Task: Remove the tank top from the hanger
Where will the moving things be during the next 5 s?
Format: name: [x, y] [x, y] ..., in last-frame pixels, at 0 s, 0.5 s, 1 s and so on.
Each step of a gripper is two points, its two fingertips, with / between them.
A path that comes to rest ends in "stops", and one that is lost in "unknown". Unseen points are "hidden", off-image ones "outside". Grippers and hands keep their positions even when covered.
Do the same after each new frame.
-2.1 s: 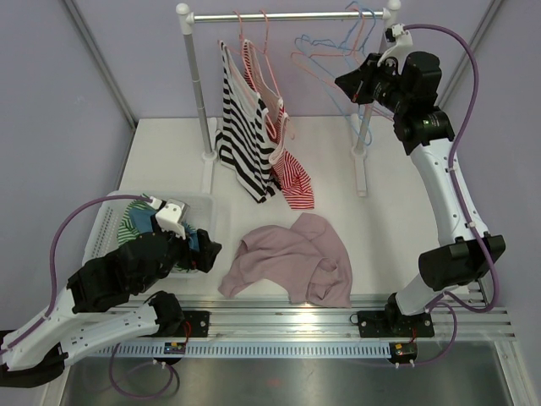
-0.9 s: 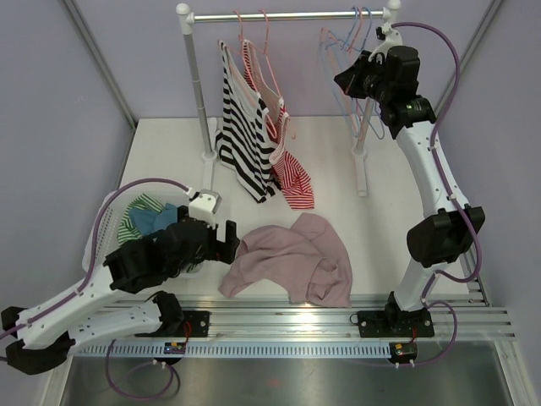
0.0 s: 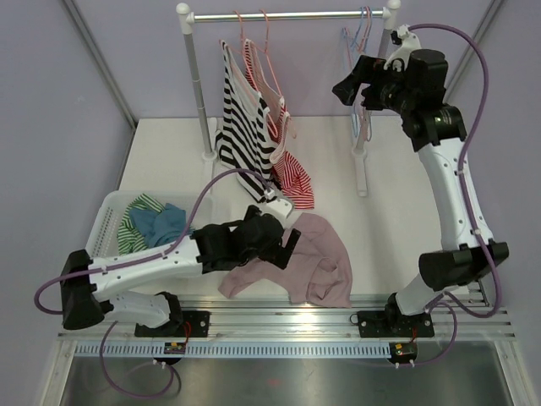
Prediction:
mauve tank top: [292, 261] [292, 261] [298, 259] [251, 242] [168, 211] [164, 230] [171, 236] [167, 234] stops
robot's left gripper: [262, 235]/[290, 251] [284, 252]/[308, 269] [304, 262]/[305, 262] [246, 220]/[247, 220] [152, 190]/[153, 190] [159, 218]/[160, 218] [163, 236]/[170, 227] [146, 204]/[171, 185] [170, 206]/[198, 203] [175, 207]/[203, 206] [175, 207]/[203, 206]
robot's right gripper: [336, 89]/[363, 91] [360, 157]/[388, 146] [364, 189]/[389, 169] [363, 195]/[388, 175] [362, 191]/[386, 171] [355, 188]/[377, 169] [345, 174]/[363, 161] [305, 120]/[326, 115] [273, 84]/[291, 80] [273, 84]/[280, 82] [272, 83]/[276, 82]

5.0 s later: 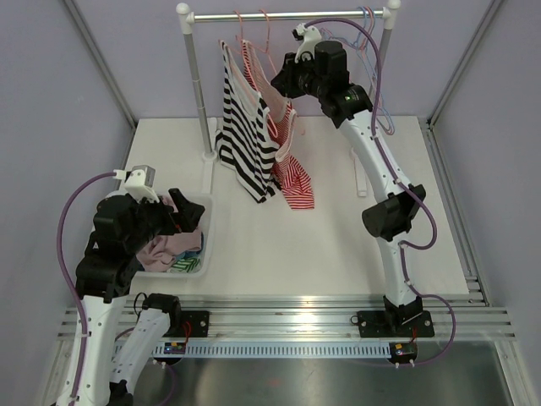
red and white striped tank top: [279, 134] [280, 134] [286, 121] [309, 148] [337, 201] [346, 222] [342, 224] [322, 225] [314, 224] [306, 251] [297, 253]
pink hanger: [271, 74] [275, 73] [292, 63] [324, 87] [356, 145] [367, 177] [362, 181] [343, 189] [355, 170] [340, 93] [342, 107]
robot's left gripper: [175, 207]/[203, 206] [174, 207]/[203, 206] [175, 208]/[203, 207] [191, 182]/[219, 186] [246, 123]/[280, 136] [285, 123]/[316, 143] [300, 133]/[303, 134] [268, 144]/[268, 144] [244, 145]/[245, 145] [287, 212]/[287, 212] [251, 210]/[275, 222]
robot's right gripper: [272, 83]/[276, 82] [275, 82]/[276, 82] [290, 65]/[291, 65] [326, 95]/[326, 95] [366, 155]/[366, 155] [375, 194]/[376, 194] [371, 193]/[371, 193] [352, 201]/[353, 201] [358, 213]/[358, 213] [327, 143]/[328, 142] [346, 142]/[346, 142]

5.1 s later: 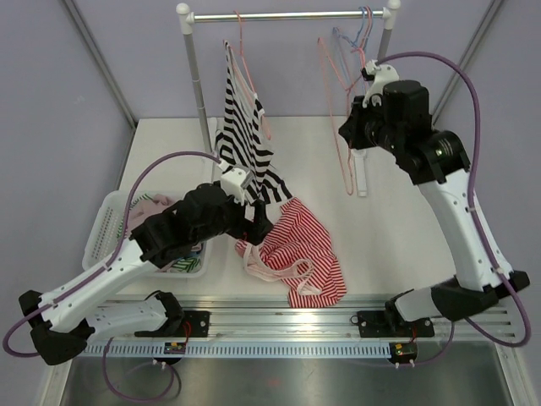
red and white striped tank top: [296, 253] [287, 258] [287, 258] [287, 258] [287, 258] [287, 258] [288, 258] [286, 259] [269, 256] [212, 219] [178, 221]
pink hanger: [342, 110] [339, 76] [335, 64] [336, 69] [345, 74] [340, 73] stops
robot's left gripper: [245, 212]/[272, 225] [210, 218]/[238, 232] [206, 229]/[235, 243] [209, 232]/[237, 246] [212, 231]/[240, 244] [253, 237]/[281, 251] [280, 247]/[305, 262] [304, 269]/[305, 270] [277, 248]/[278, 248] [201, 200]/[201, 200] [132, 199]/[132, 199]
robot's right gripper: [344, 130]/[344, 130] [339, 89]/[339, 89] [333, 80]/[334, 80] [332, 81]/[335, 81] [328, 72]/[358, 69] [357, 127]/[390, 121] [346, 190]/[372, 179] [346, 206]/[368, 192] [347, 210]/[370, 195] [347, 209]/[369, 194] [344, 205]/[365, 190]

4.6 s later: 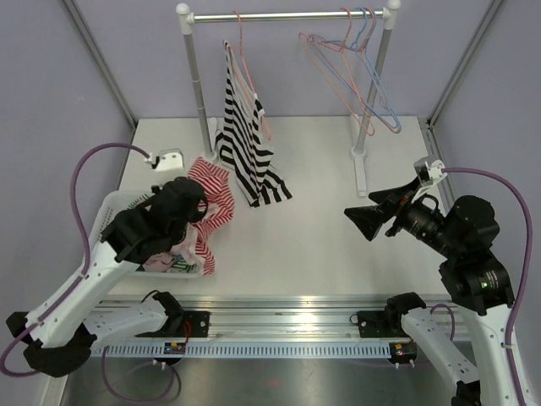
red and white striped tank top: [200, 216] [175, 221] [151, 226] [156, 223] [153, 223] stops
black and white striped tank top: [248, 135] [248, 135] [248, 135] [248, 135] [248, 135] [248, 135] [248, 135] [249, 135] [255, 129] [263, 122] [286, 149]
pink hanger: [247, 76] [247, 76] [247, 76] [247, 76] [247, 76] [247, 76] [248, 76] [248, 75] [260, 68] [272, 61] [299, 93]
robot's left gripper: [187, 197]/[187, 197] [129, 204]/[129, 204] [134, 240]/[134, 239] [121, 236]/[138, 208] [140, 200]/[168, 185] [160, 218]/[189, 211] [166, 221]/[195, 218] [168, 220]/[196, 218] [168, 221]/[197, 218] [168, 219]/[197, 217] [166, 169]/[196, 167]
robot's right gripper: [347, 208]/[369, 194] [344, 205]/[364, 189] [339, 206]/[358, 190] [334, 188]/[351, 176] [292, 134]/[310, 129] [248, 86]/[271, 78] [249, 86]/[259, 82] [248, 81]/[253, 80] [252, 80]/[252, 80] [268, 61]/[268, 61] [297, 98]/[297, 97]

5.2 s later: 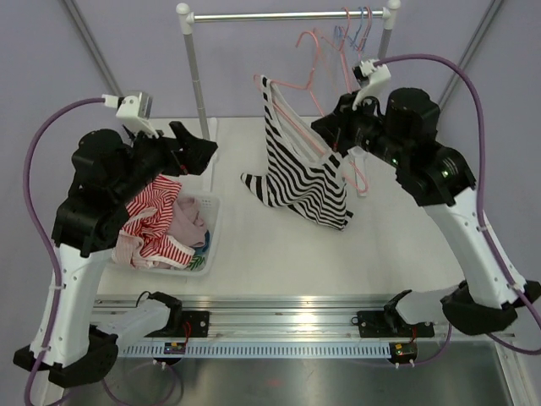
black and white striped tank top: [298, 169] [309, 198] [315, 211] [310, 215] [304, 215] [306, 225] [313, 237] [310, 245] stops
pink hanger: [313, 114] [333, 159] [345, 182] [333, 191] [326, 194] [321, 185] [318, 144] [353, 125] [362, 116] [343, 113] [334, 75]
robot's left gripper: [185, 141]/[216, 142] [259, 138]/[294, 150] [267, 140]/[276, 142] [256, 141]/[256, 141] [244, 146]/[244, 146] [245, 162]/[245, 162] [284, 206]/[284, 206] [271, 260]/[271, 260] [248, 252]/[254, 254] [210, 224]/[241, 229] [185, 231]/[217, 237]
robot's right gripper: [314, 123]/[315, 123] [340, 178]/[341, 178] [344, 189]/[344, 189] [342, 201]/[343, 200] [335, 208]/[336, 207] [337, 208]/[337, 207] [319, 169]/[319, 169] [359, 152]/[360, 151] [356, 126]/[357, 126] [342, 116]/[343, 116] [329, 75]/[330, 75]

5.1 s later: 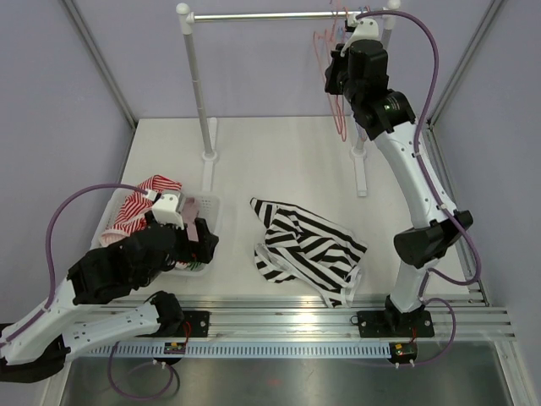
black and white striped tank top: [309, 250] [309, 250] [309, 250] [309, 250] [311, 252] [301, 250] [238, 214] [174, 204] [170, 218] [172, 229] [172, 229]
robot's left gripper: [185, 232]/[217, 237] [184, 234]/[216, 239] [209, 228]/[240, 235] [277, 232]/[305, 247] [294, 255]/[317, 270] [290, 258]/[290, 258] [223, 188]/[223, 188] [140, 171]/[140, 171] [161, 200]/[161, 200] [176, 230]/[177, 230] [179, 224]/[188, 220]
robot's right gripper: [329, 71]/[330, 71] [328, 72]/[332, 73] [331, 76]/[366, 78] [364, 175]/[395, 167] [371, 209]/[399, 195] [369, 216]/[397, 202] [367, 215]/[394, 200] [365, 215]/[392, 200] [360, 214]/[385, 197] [350, 216]/[372, 196] [349, 218]/[371, 197]

